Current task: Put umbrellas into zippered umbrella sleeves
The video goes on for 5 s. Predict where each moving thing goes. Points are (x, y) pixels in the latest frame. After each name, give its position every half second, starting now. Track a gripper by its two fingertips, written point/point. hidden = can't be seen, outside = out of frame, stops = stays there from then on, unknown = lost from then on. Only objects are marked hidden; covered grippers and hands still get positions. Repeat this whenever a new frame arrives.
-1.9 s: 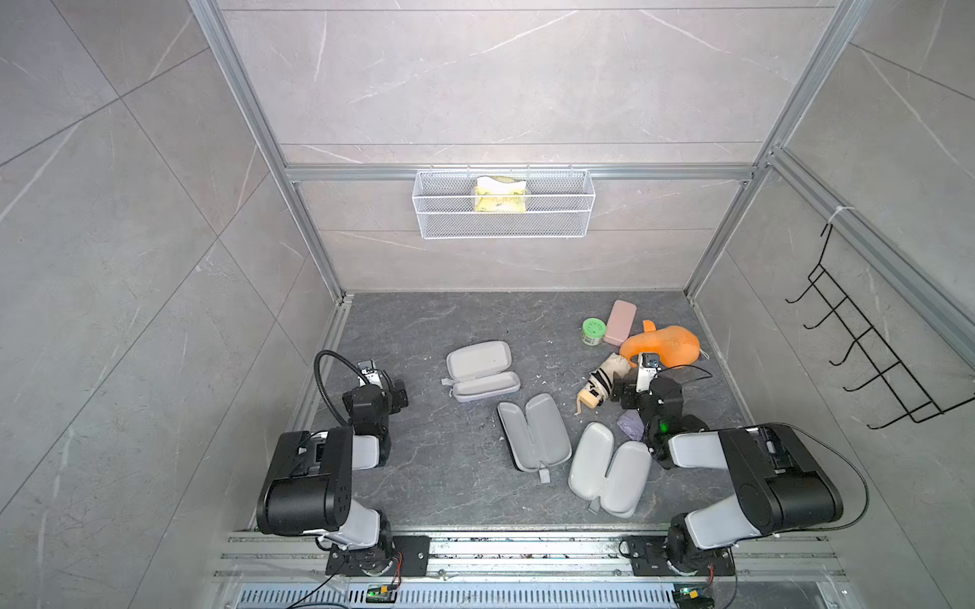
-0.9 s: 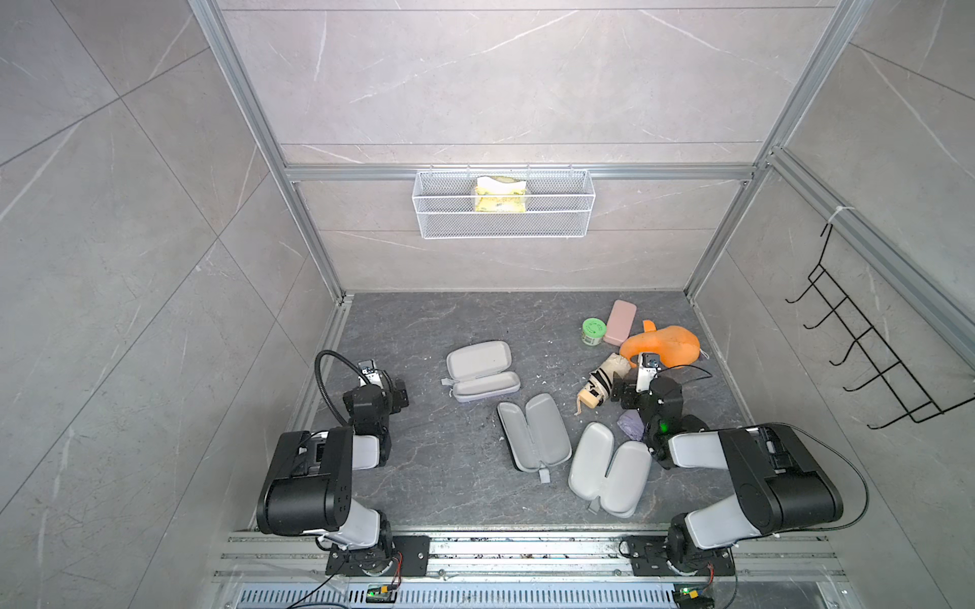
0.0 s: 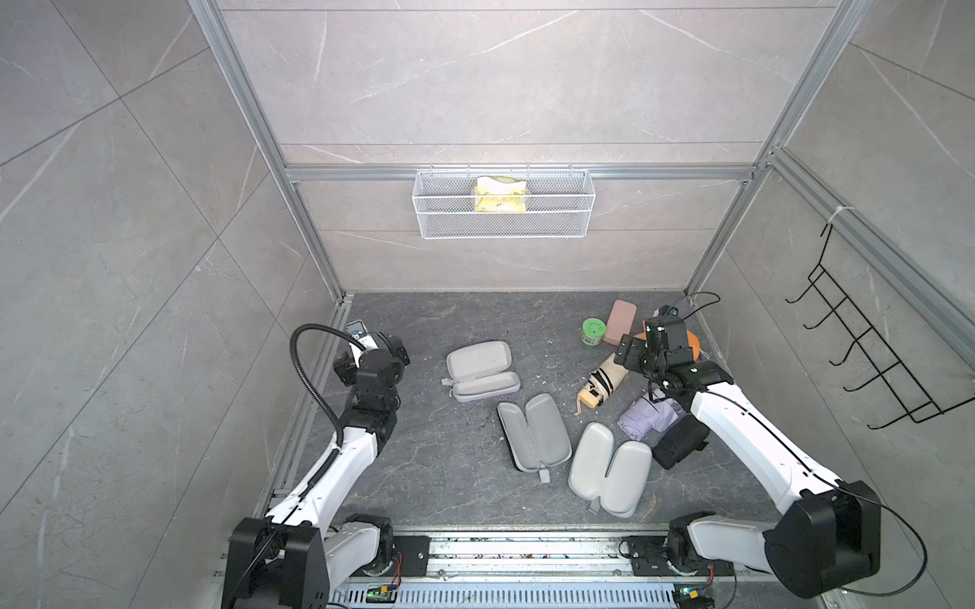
lavender zippered sleeve: (481, 371) (481, 371) (481, 371) (486, 376) (485, 382) (469, 401) (469, 416) (475, 427) (481, 432) stops
lavender folded umbrella: (646, 414) (646, 414) (646, 414) (646, 414) (646, 414) (645, 414) (643, 412) (599, 393) (526, 399) (519, 435) (505, 453)
dark grey zippered sleeve: (535, 434) (535, 434) (535, 434) (535, 434) (536, 435) (541, 438) (541, 438) (543, 439) (548, 438) stops
robot's left gripper: (347, 353)/(387, 337) (396, 373)/(423, 360) (428, 340)/(456, 340) (464, 351)/(482, 356) (468, 370)/(469, 370) (444, 404)/(445, 404) (440, 426)/(441, 426) (450, 433)/(454, 431) (452, 443)/(464, 434) (447, 440)/(453, 435) (454, 444)/(454, 443)
robot's right gripper: (620, 345)/(657, 356) (565, 393)/(585, 395) (576, 389)/(602, 393) (605, 390)/(633, 397) (635, 389)/(664, 400) (634, 399)/(669, 416) (631, 401)/(661, 417) (633, 377)/(649, 385) (491, 417)/(504, 418) (488, 453)/(502, 453) (480, 442)/(495, 438)

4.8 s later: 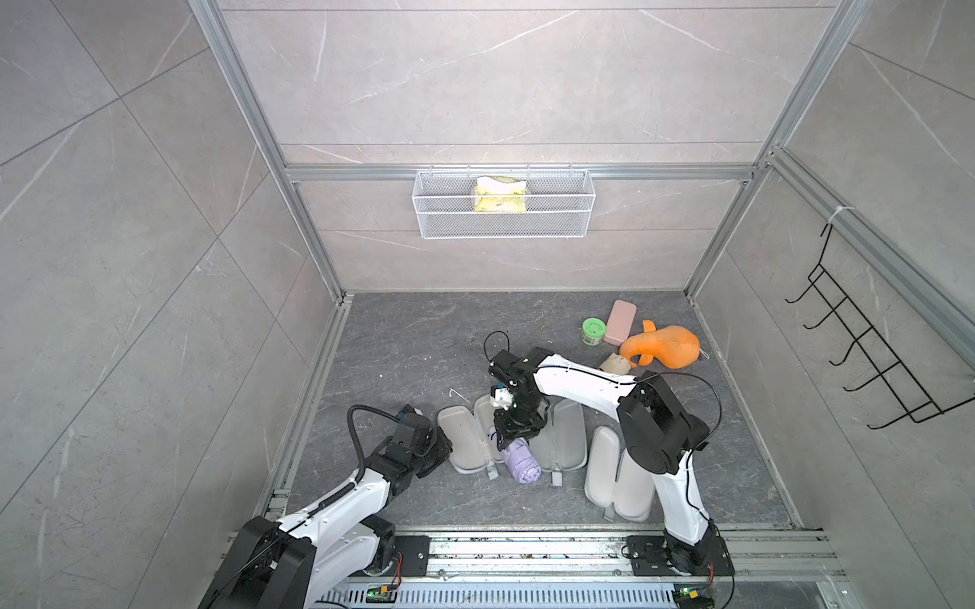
lavender folded umbrella: (515, 454) (494, 452) (472, 451) (469, 452) (465, 449) (467, 432) (472, 429) (472, 428) hidden hidden hidden
robot's left gripper: (450, 445)/(450, 444) (454, 442)/(454, 441) (454, 442)/(455, 442) (451, 443)/(452, 442) (454, 443)/(454, 442) (453, 441)/(454, 441) (435, 443)/(446, 432) (453, 436)/(463, 425) (441, 430)/(449, 419) (452, 424)/(469, 409) (454, 428)/(474, 416)
robot's right gripper: (501, 450)/(516, 446) (468, 452)/(483, 450) (455, 441)/(481, 436) (485, 452)/(505, 447) (476, 478)/(488, 474) (474, 461)/(486, 457) (489, 389)/(512, 388) (484, 416)/(513, 417) (452, 433)/(477, 434) (466, 420)/(481, 425) (478, 435)/(492, 438)

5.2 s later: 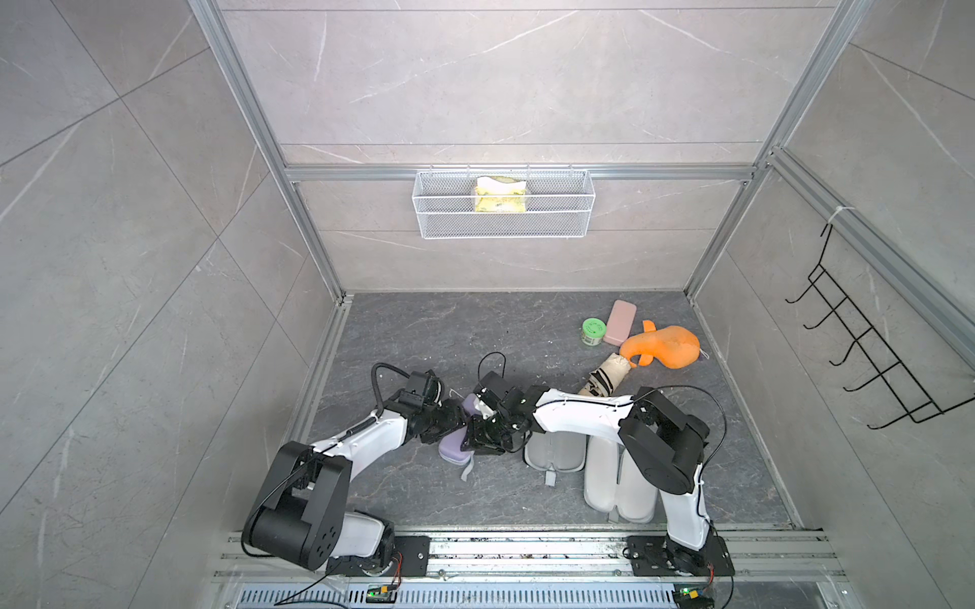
robot's left gripper: (449, 430)/(470, 418) (442, 422)/(462, 411) (442, 424)/(462, 412) (442, 425)/(462, 414) (445, 424)/(463, 414) (448, 421)/(465, 412) (426, 440)/(455, 420) (438, 468)/(457, 447) (441, 447)/(450, 436) (424, 440)/(442, 420) (438, 456)/(463, 437)
robot's right gripper: (461, 449)/(475, 452) (471, 425)/(491, 422) (495, 436)/(505, 422) (488, 424)/(496, 413) (485, 421)/(486, 420) (480, 437)/(480, 436) (479, 438)/(480, 437) (478, 445)/(479, 444) (492, 425)/(492, 424) (498, 411)/(498, 410) (490, 431)/(491, 431)

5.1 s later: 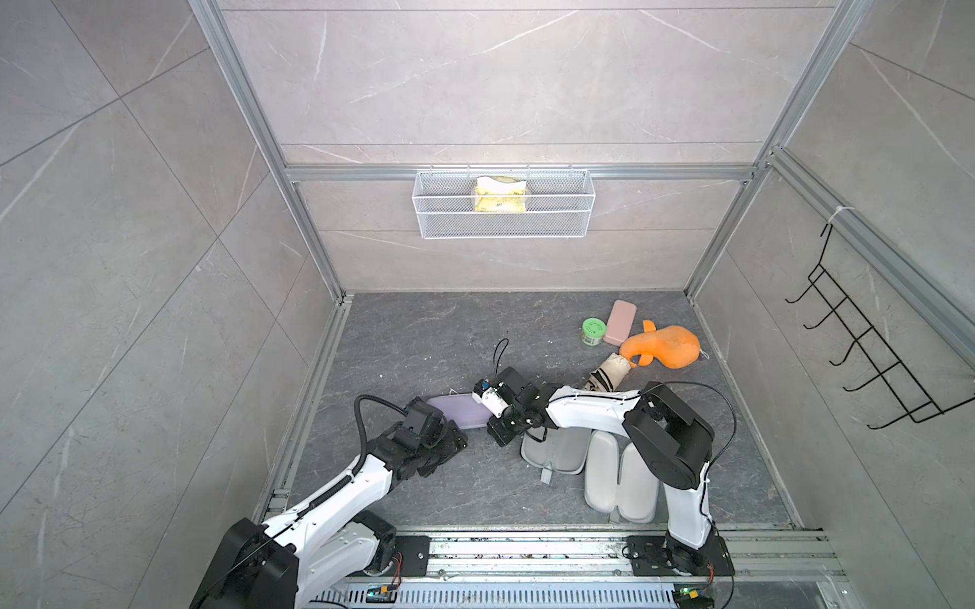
lavender zippered sleeve: (460, 411) (462, 410) (464, 407) (465, 403) (465, 403) (465, 402) (462, 399) (460, 396) (460, 394) (460, 366) (464, 358)
robot's left gripper: (440, 456)/(464, 437) (442, 436)/(461, 417) (445, 422)/(458, 407) (432, 427)/(452, 406) (440, 424)/(453, 405) (449, 410)/(454, 399) (445, 422)/(454, 398) (459, 414)/(463, 396) (463, 401)/(464, 393) (462, 356)/(464, 349) (471, 366)/(473, 360)
robot's right gripper: (489, 432)/(490, 432) (490, 434)/(491, 433) (500, 425)/(500, 425) (500, 403)/(514, 395) (481, 393)/(500, 391) (484, 406)/(490, 408) (481, 398)/(484, 400) (479, 402)/(481, 405) (485, 402)/(497, 409) (488, 421)/(500, 414) (484, 397)/(496, 390)

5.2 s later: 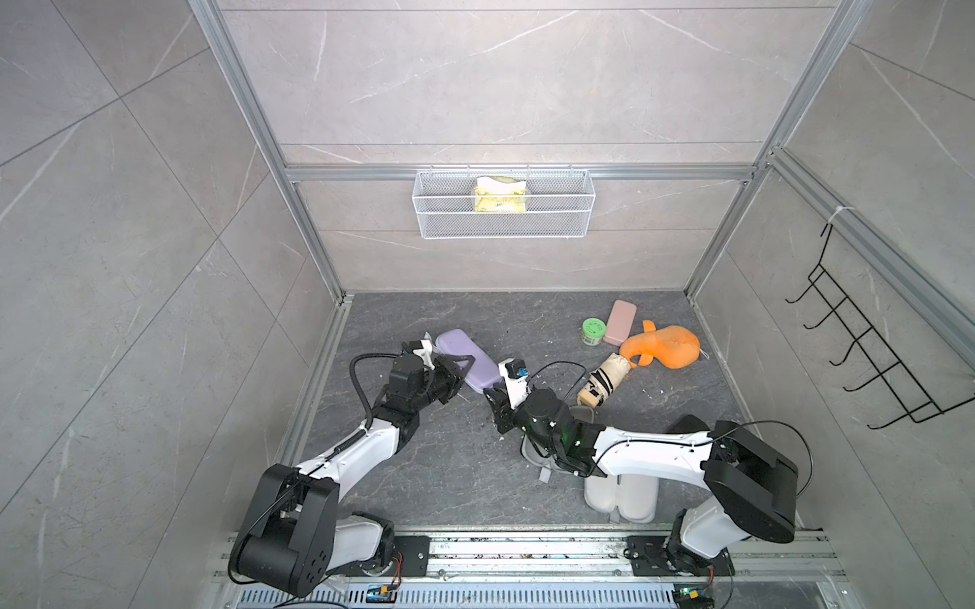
lavender zippered sleeve: (468, 361) (471, 362) (475, 358) (472, 355) (469, 352) (470, 356) (475, 364) (480, 371) (484, 375) stops
robot's left gripper: (471, 366)/(474, 359) (473, 366)/(476, 360) (480, 363)/(483, 357) (478, 360)/(481, 354) (470, 356)/(473, 350) (469, 359)/(472, 354) (473, 367)/(477, 364) (483, 378)/(487, 376) (482, 384)/(487, 382) (486, 385)/(490, 384) (491, 384)/(495, 384)
robot's right gripper: (484, 391)/(493, 386) (487, 398)/(498, 393) (486, 396)/(496, 391) (490, 391)/(491, 391) (502, 377)/(502, 376) (501, 370)/(501, 369) (499, 363)/(499, 362) (493, 334)/(494, 333) (503, 337)/(518, 320) (495, 353)/(505, 346) (489, 352)/(491, 351)

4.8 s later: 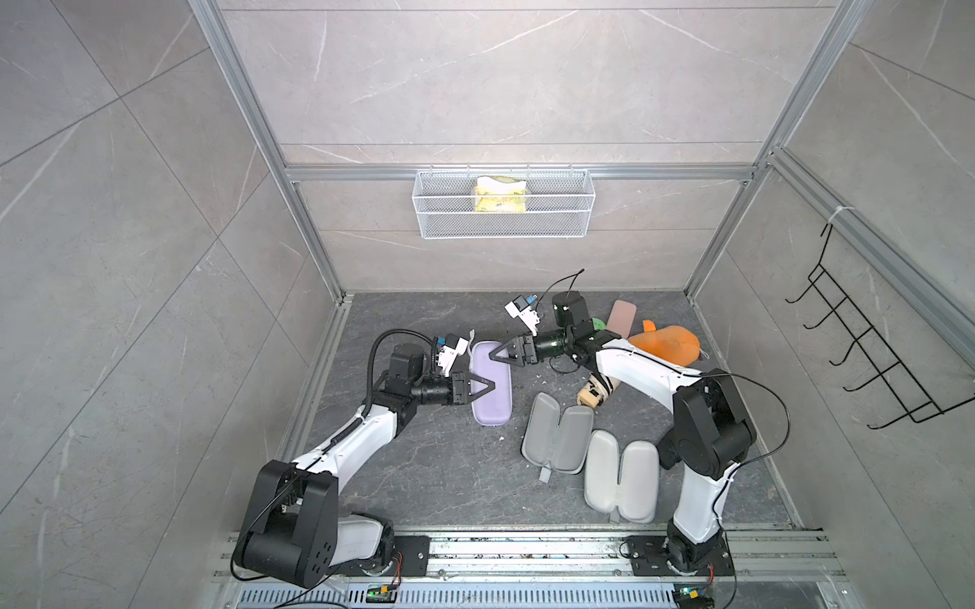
lavender zippered sleeve: (491, 382) (485, 368) (478, 351) (470, 349) (469, 347) (474, 346) (477, 348) (477, 351) (478, 357) (468, 362) (459, 365)
robot's left gripper: (490, 388)/(494, 387) (483, 377)/(493, 375) (446, 381)/(459, 364) (457, 362)/(462, 352) (447, 348)/(449, 341) (465, 350)/(467, 345) (467, 351)/(469, 346) (465, 354)/(469, 349) (468, 359)/(472, 356) (470, 372)/(476, 369) (459, 368)/(463, 361)
robot's right gripper: (489, 357)/(495, 353) (489, 347)/(490, 347) (494, 317)/(496, 320) (483, 333)/(485, 337) (523, 331)/(531, 336) (507, 360)/(518, 351) (507, 356)/(510, 353) (515, 353)/(516, 352) (512, 341)/(513, 339) (516, 331)/(526, 318) (513, 360)/(530, 368)

